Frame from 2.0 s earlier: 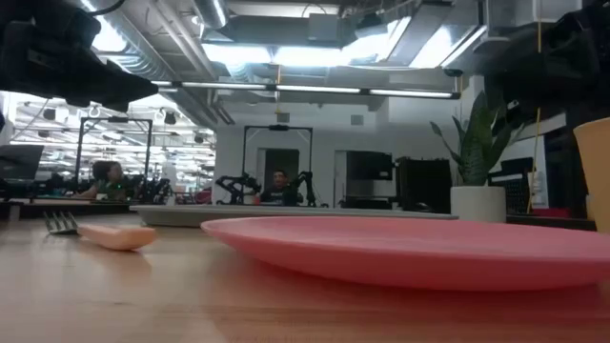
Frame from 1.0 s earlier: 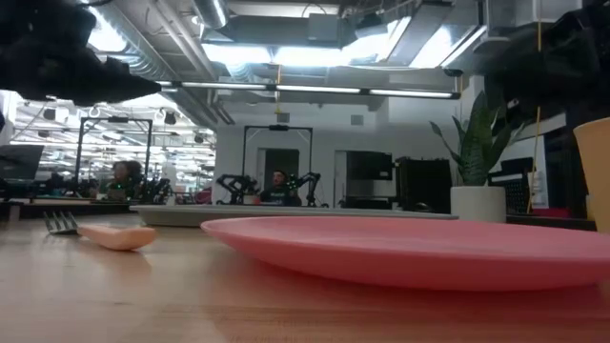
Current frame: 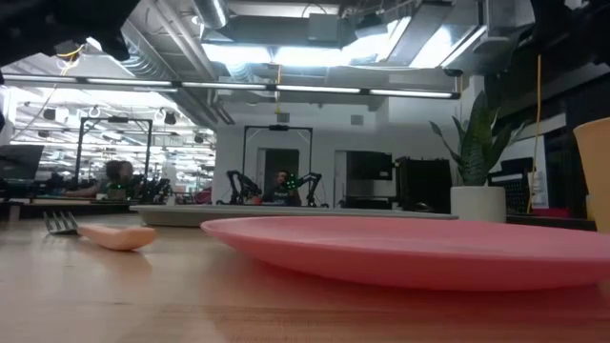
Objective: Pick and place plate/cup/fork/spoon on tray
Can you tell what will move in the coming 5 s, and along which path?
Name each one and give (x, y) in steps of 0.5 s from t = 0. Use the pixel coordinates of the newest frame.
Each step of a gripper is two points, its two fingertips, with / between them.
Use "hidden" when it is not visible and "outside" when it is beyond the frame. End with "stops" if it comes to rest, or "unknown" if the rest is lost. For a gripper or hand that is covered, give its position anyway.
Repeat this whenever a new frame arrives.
yellow cup: (600, 179) (600, 179) (600, 179) (600, 179) (600, 179) (600, 179) (600, 179) (599, 174) (591, 148) (388, 35) (335, 82)
robot's right gripper: outside outside outside (555, 3)/(536, 30) (586, 100)/(578, 115) outside outside/(607, 155) outside outside (369, 18)/(369, 18) (335, 88)/(335, 88)

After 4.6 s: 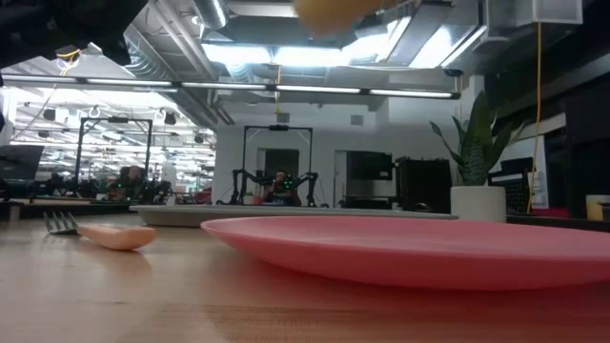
yellow cup: (338, 8) (335, 100) (369, 172) (375, 182) (379, 188) stops
robot's left gripper: outside outside (149, 2)/outside (150, 2)/outside (150, 3)/outside (150, 3)/outside (150, 3)/outside (150, 3)/outside (150, 3)/outside (151, 5)/outside (152, 9)/outside
robot's right gripper: (340, 6)/(340, 6) (343, 112)/(343, 112) (377, 177)/(377, 177) (385, 194)/(385, 194) (385, 194)/(385, 194) (383, 193)/(384, 194) (391, 194)/(393, 195) (390, 194)/(394, 194) (386, 165)/(390, 166) (366, 112)/(372, 122) (420, 63)/(422, 81)

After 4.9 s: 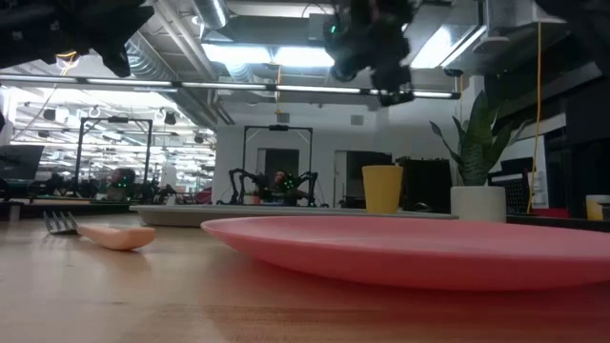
pink plate: (423, 252) (423, 252) (423, 252) (417, 253) (410, 255) (398, 258) (307, 184) (258, 137) (281, 188) (291, 197) (285, 206)
robot's right gripper: (391, 73)/(396, 90) (511, 118)/(514, 123) (488, 153)/(494, 167) (464, 206)/(470, 217) (433, 222)/(439, 236) (421, 238)/(426, 251) (329, 92)/(329, 93) (322, 105)/(322, 105) (338, 172)/(338, 172) (341, 184)/(345, 186) (351, 183)/(356, 186)

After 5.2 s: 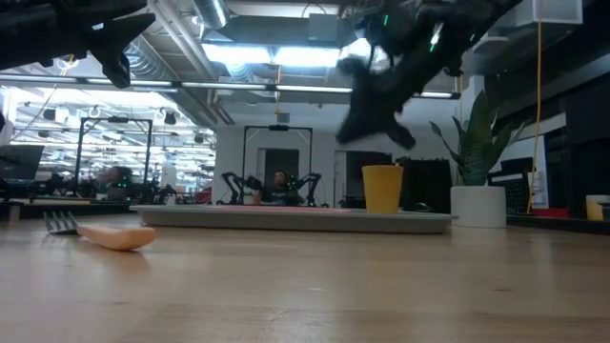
pink plate: (282, 210) (282, 210) (282, 210) (282, 210) (282, 210) (282, 210) (282, 210) (282, 210) (290, 210) (295, 210) (295, 210)
robot's left gripper: (154, 15)/(147, 4) (155, 21)/(148, 10) (165, 57)/(161, 47) (172, 49)/(170, 38) (206, 104)/(208, 98) (205, 160)/(208, 158) (202, 175)/(206, 173) (189, 203)/(190, 203) (206, 216)/(208, 217) (176, 182)/(177, 182) (105, 126)/(101, 124)
robot's right gripper: (335, 138)/(339, 143) (360, 91)/(363, 99) (478, 138)/(475, 141) (461, 143)/(460, 143) (463, 144)/(462, 144) (454, 140)/(454, 139) (462, 143)/(462, 142) (464, 144)/(464, 142) (464, 144)/(464, 143) (464, 144)/(465, 143) (457, 142)/(459, 142)

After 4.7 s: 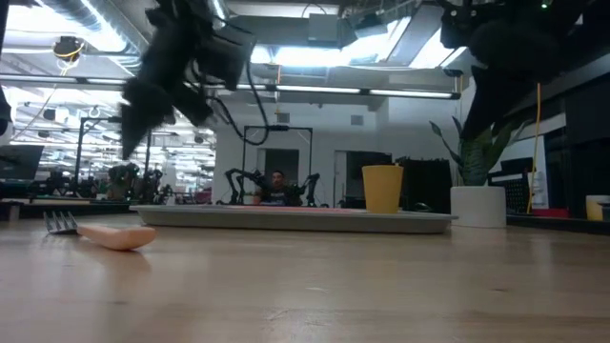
robot's left gripper: (123, 159)/(122, 159) (137, 113)/(134, 109) (116, 137)/(112, 131) (158, 105)/(154, 99) (159, 104)/(156, 98) (164, 99)/(161, 92) (165, 96)/(162, 89) (165, 97)/(162, 89) (168, 98)/(167, 91) (112, 101)/(109, 85) outside
robot's right gripper: (466, 146)/(467, 145) (447, 137)/(449, 138) (467, 145)/(468, 144) (489, 88)/(484, 92) (508, 110)/(501, 112) (548, 89)/(536, 92) (500, 105)/(494, 108) stops

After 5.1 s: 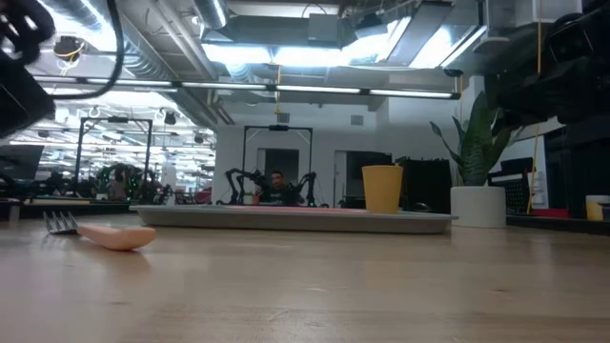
metal spoon: hidden hidden hidden (23, 241) (40, 225) (40, 225) (40, 225) (40, 225) (52, 223) (91, 174) (189, 177)
robot's left gripper: outside outside outside outside outside/(3, 195) (62, 150)/(78, 151) (22, 196)/(44, 198) (20, 222)/(41, 224) (20, 236)/(25, 236) (85, 176)/(85, 176) (189, 182)/(189, 182)

